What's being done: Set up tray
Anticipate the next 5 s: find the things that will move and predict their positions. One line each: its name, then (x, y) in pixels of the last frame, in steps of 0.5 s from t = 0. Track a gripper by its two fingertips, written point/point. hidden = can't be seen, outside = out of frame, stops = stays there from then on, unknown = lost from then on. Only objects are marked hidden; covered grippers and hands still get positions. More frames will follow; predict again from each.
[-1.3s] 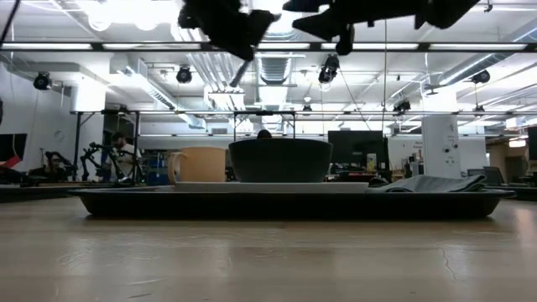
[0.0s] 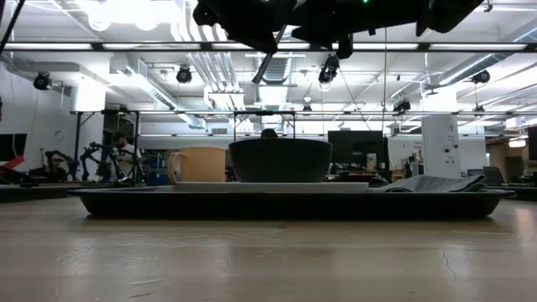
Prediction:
fork with pale blue handle: (273, 48) (296, 48) (319, 48) (354, 55) (387, 89) (384, 120) (381, 145) (380, 166) (385, 178) (383, 184) (385, 186)
black tray: (290, 203) (290, 203) (290, 203) (290, 203) (290, 203) (290, 203) (290, 203) (290, 203) (290, 203) (280, 203) (277, 203)
white plate: (271, 188) (271, 188) (271, 188) (271, 188) (271, 188) (271, 188) (271, 188) (271, 188) (271, 188) (262, 188) (260, 188)
robot's left gripper: (270, 50)/(271, 50) (275, 53)/(277, 53) (272, 50)/(282, 50) (251, 31)/(268, 32) (241, 27)/(252, 28) (228, 19)/(237, 18) (228, 19)/(237, 19) (228, 20)/(237, 19) (228, 20)/(237, 19) (228, 19)/(237, 19) (232, 18)/(240, 16)
robot's right gripper: (282, 23)/(290, 34) (284, 24)/(289, 31) (292, 30)/(292, 30) (350, 45)/(350, 45) (381, 83)/(381, 84) (366, 119)/(366, 119) (366, 157)/(367, 157) (364, 169)/(364, 169) (372, 176)/(372, 176) (369, 190)/(369, 190) (373, 189)/(378, 195)

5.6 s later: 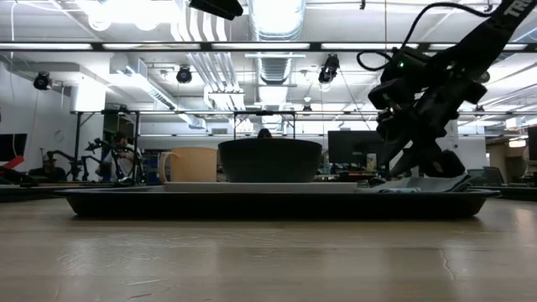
robot's right gripper: (382, 167)/(389, 176) (373, 165)/(374, 167) (372, 176)/(372, 176) (371, 181)/(371, 181) (380, 191)/(380, 191) (387, 184)/(387, 184) (373, 155)/(373, 155) (353, 166)/(353, 166) (368, 183)/(368, 183) (378, 177)/(378, 177) (402, 188)/(402, 188)

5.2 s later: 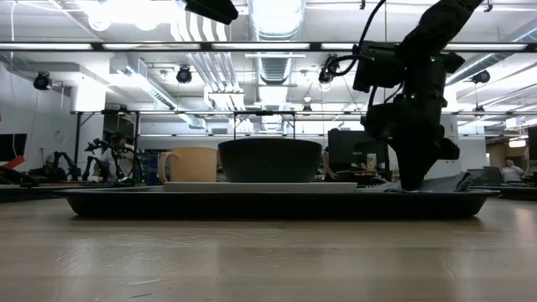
fork with pale blue handle: (388, 189) (385, 189) (381, 189) (372, 190) (362, 190) stops
black tray: (277, 203) (277, 203) (275, 203) (268, 203) (258, 203) stops
dark green bowl: (270, 161) (270, 161) (269, 161) (263, 161) (255, 161) stops
white plate: (260, 188) (260, 188) (259, 188) (253, 188) (244, 188) stops
grey cloth napkin: (421, 184) (421, 184) (419, 185) (411, 186) (400, 186) stops
robot's right gripper: (407, 192)/(407, 192) (394, 193)/(394, 193) (392, 195)/(392, 195) (375, 203)/(375, 203) (368, 201)/(368, 201) (363, 186)/(363, 186) (362, 184)/(362, 184) (356, 193)/(356, 194) (359, 195)/(359, 195) (372, 191)/(372, 191) (362, 189)/(362, 189)

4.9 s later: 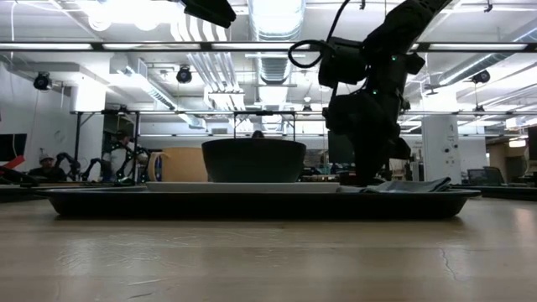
fork with pale blue handle: (360, 190) (360, 190) (360, 190) (358, 190) (355, 189) (354, 189) (354, 189) (354, 189) (354, 189) (354, 186) (351, 179)
robot's left gripper: (228, 25)/(234, 21) (227, 26)/(233, 21) (224, 29)/(232, 22) (222, 29)/(229, 24) (219, 31)/(225, 26) stops
robot's right gripper: (360, 186)/(360, 186) (354, 179)/(357, 180) (342, 175)/(357, 179) (350, 200)/(364, 202) (349, 191)/(351, 191) (350, 192)/(351, 192) (350, 194)/(353, 194) (349, 184)/(354, 184) (353, 194)/(358, 194) (356, 195)/(357, 195) (335, 179)/(335, 179)

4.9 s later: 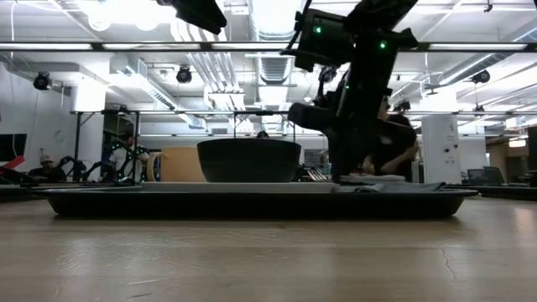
fork with pale blue handle: (352, 177) (344, 187) stops
robot's left gripper: (219, 32)/(225, 27) (217, 34)/(222, 30) (217, 34)/(222, 30) (217, 34)/(222, 30) (215, 37)/(220, 34) (211, 51)/(214, 50) stops
robot's right gripper: (337, 180)/(337, 180) (337, 190)/(337, 190) (332, 190)/(341, 190) (329, 160)/(337, 160) (385, 133)/(391, 131) (406, 142)/(412, 141) (422, 172)/(427, 172) (428, 188)/(434, 187) (424, 190)/(430, 189) (425, 191)/(430, 191) (424, 180)/(431, 181)

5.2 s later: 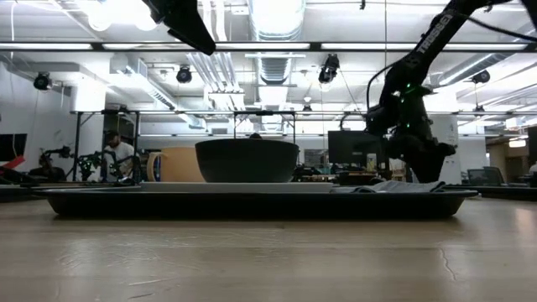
table knife: hidden hidden hidden hidden hidden (405, 128) (388, 147) (372, 166) (367, 177) (368, 183) (369, 190)
robot's left gripper: (211, 53)/(214, 50) (211, 53)/(214, 50) (210, 53)/(214, 50) (209, 50)/(217, 49) (199, 47)/(212, 51) (191, 60)/(203, 68) (196, 66)/(204, 71) (190, 72)/(197, 78) stops
robot's right gripper: (426, 188)/(433, 189) (420, 190)/(425, 190) (426, 198)/(431, 198) (428, 198)/(428, 198) (410, 161)/(411, 162) (377, 128)/(378, 129) (355, 177)/(355, 177) (355, 174)/(355, 175) (371, 185)/(372, 185) (363, 184)/(363, 185) (363, 196)/(364, 196)

